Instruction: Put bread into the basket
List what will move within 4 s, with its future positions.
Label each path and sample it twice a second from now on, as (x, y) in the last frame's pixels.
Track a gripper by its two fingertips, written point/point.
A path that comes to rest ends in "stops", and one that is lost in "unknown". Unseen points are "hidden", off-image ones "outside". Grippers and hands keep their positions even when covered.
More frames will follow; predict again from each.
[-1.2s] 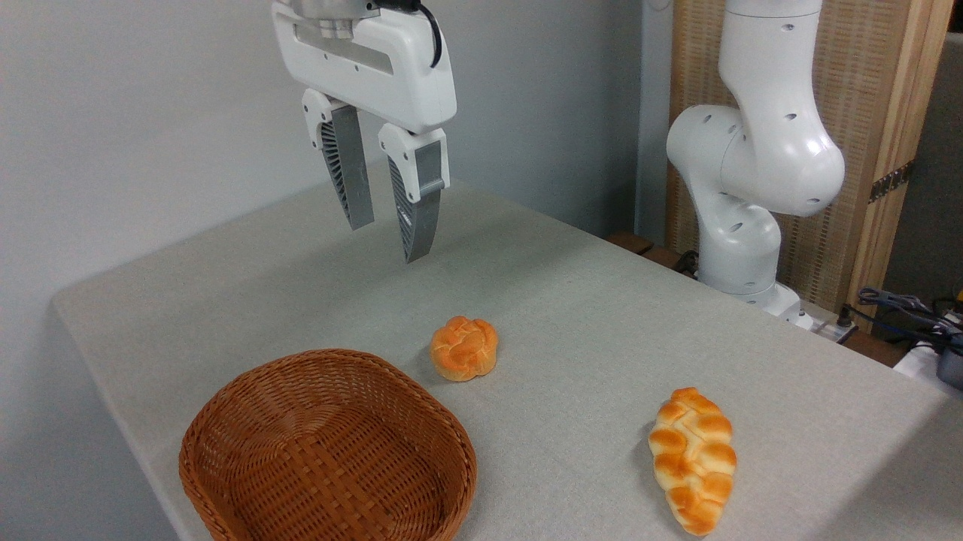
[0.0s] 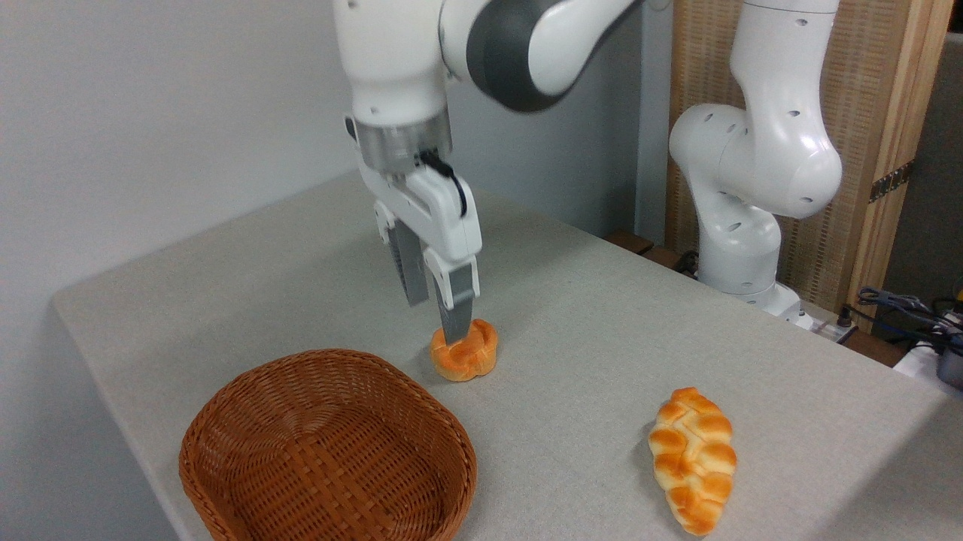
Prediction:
round bread roll: (463, 349) (463, 348) (462, 346) (404, 351) (345, 357) (311, 374) (310, 398) (321, 420) (332, 442)
robot gripper: (417, 302)/(454, 341) (440, 331)/(471, 363) (447, 338)/(471, 362) (387, 342)/(415, 368) (327, 346)/(358, 373) (289, 361)/(328, 391) (298, 341)/(343, 373) (329, 292)/(377, 326) (360, 244)/(410, 278)

